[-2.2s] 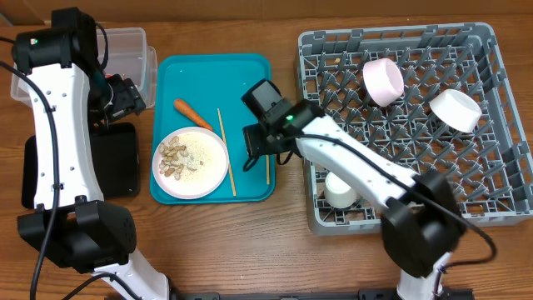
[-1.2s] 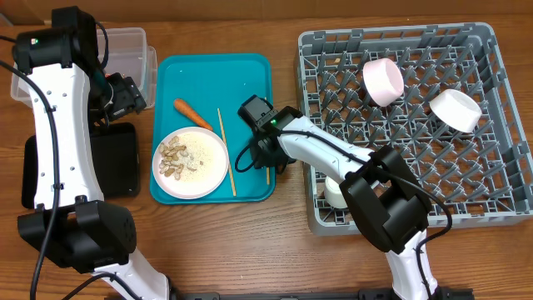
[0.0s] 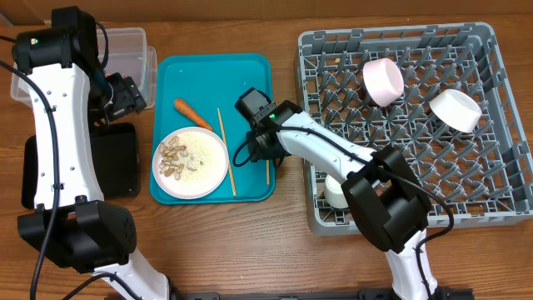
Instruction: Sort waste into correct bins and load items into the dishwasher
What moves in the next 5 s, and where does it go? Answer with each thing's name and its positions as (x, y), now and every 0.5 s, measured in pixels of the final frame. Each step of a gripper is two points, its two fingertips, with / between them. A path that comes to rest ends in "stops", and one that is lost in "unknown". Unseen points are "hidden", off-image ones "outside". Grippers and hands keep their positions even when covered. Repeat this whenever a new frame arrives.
wooden chopstick: (266, 141) (266, 141) (266, 141) (266, 141) (265, 142) (261, 143) (281, 135) (303, 124) (324, 116) (319, 125) (313, 133)
robot's right gripper: (257, 152)/(276, 149) (262, 159)/(280, 155) (252, 141)/(272, 138) (251, 145)/(270, 142) (251, 155)/(267, 152) (263, 156)/(264, 156) (269, 159)/(270, 159) (307, 128)/(308, 128) (327, 127)/(327, 127) (318, 128)/(327, 127) (278, 133)/(287, 131)

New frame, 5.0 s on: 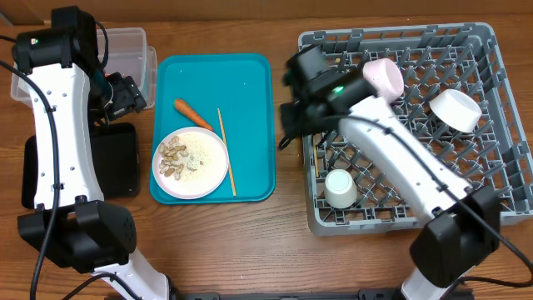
wooden chopstick: (227, 152) (227, 152) (227, 152) (227, 152) (232, 150) (236, 148) (266, 127) (295, 107) (313, 105) (311, 128) (311, 128)
robot's left gripper: (101, 131)/(138, 112) (101, 132)/(138, 112) (100, 132)/(138, 112) (100, 131)/(138, 112) (100, 131)/(138, 112) (100, 131)/(138, 112) (100, 131)/(138, 112) (100, 131)/(138, 112) (100, 131)/(138, 112) (100, 131)/(139, 112) (114, 119)/(151, 99)
robot's right gripper: (283, 130)/(292, 127) (237, 177)/(251, 170) (229, 182)/(241, 175) (232, 184)/(244, 177) (241, 180)/(241, 179) (253, 172)/(253, 172) (287, 126)/(287, 126) (327, 115)/(328, 115) (322, 130)/(325, 129) (323, 136)/(333, 134) (382, 105)/(419, 108)

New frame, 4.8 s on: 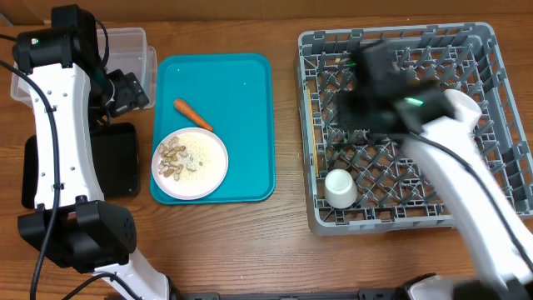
orange carrot: (192, 114) (192, 114) (192, 114) (192, 114) (194, 114) (194, 108) (184, 99) (169, 103) (154, 115) (111, 152) (103, 160)
robot's left gripper: (104, 128)/(142, 108) (144, 105)/(185, 87) (173, 114)/(207, 97) (178, 119)/(208, 105) (185, 121)/(204, 113) (189, 115)/(200, 111) (184, 90)/(187, 89) (166, 102)/(170, 101) (158, 112)/(162, 111) (98, 147)/(102, 144) (90, 159)/(93, 156)
robot's right gripper: (342, 110)/(367, 109) (412, 109)/(452, 118) stops

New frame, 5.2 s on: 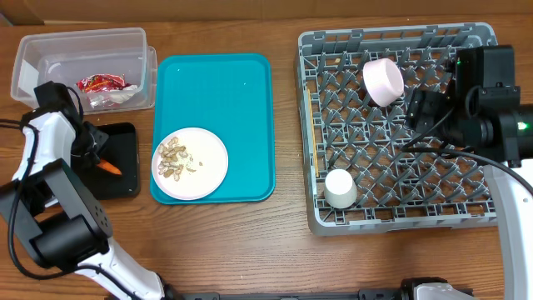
robot's left gripper: (95, 162)/(98, 158) (87, 167)/(103, 148) (126, 139)/(147, 123) (207, 146)/(236, 143) (219, 162)/(246, 161) (224, 175)/(251, 174) (224, 175)/(247, 173) (230, 174)/(236, 174) (232, 167)/(232, 167) (224, 165)/(224, 165) (222, 154)/(222, 154)
robot's right gripper: (410, 111)/(450, 119) (410, 111)/(450, 119) (410, 114)/(450, 122) (410, 125)/(451, 133) stops

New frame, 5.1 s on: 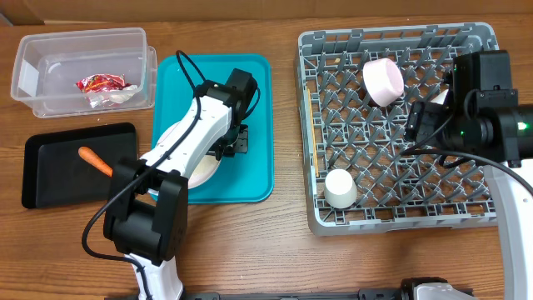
pale pink plate: (185, 154) (179, 149) (160, 146) (140, 148) (132, 151) (133, 151) (132, 150) (126, 145) (118, 140) (115, 139) (119, 136)
rice and peanut shells: (180, 152) (173, 147) (155, 144) (135, 146) (127, 149) (125, 153) (122, 155) (118, 157) (116, 159) (117, 163) (117, 164)
robot's left gripper: (222, 153)/(222, 153) (216, 150)/(216, 150) (204, 142)/(204, 142) (173, 139)/(173, 139) (167, 137)/(167, 137) (165, 134)/(165, 134) (156, 132)/(156, 132) (141, 125)/(141, 125) (124, 122)/(124, 122) (110, 120)/(111, 120) (109, 116)/(109, 116)

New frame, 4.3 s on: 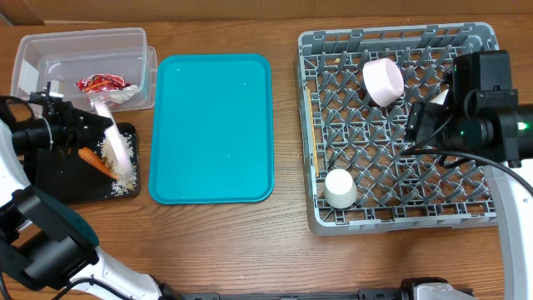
pale pink plate: (113, 140) (117, 137) (121, 134) (135, 133) (187, 137) (235, 141) (230, 142) (230, 142) (230, 142) (229, 143) (226, 146)
robot's left gripper: (112, 121)/(112, 121) (110, 117)/(110, 117) (109, 116)/(109, 116) (145, 110)/(145, 110) (237, 122)/(237, 122) (258, 145)/(273, 148) (204, 124)/(225, 122) (92, 143)/(122, 124) stops
robot's right gripper: (410, 126)/(451, 134) (410, 126)/(451, 134) (410, 126)/(451, 135) (410, 126)/(451, 135) (410, 128)/(451, 136) (410, 128)/(451, 137) (406, 126)/(448, 134) (293, 130)/(329, 118) (244, 148)/(272, 138) (249, 153)/(270, 147) (258, 152)/(263, 151)

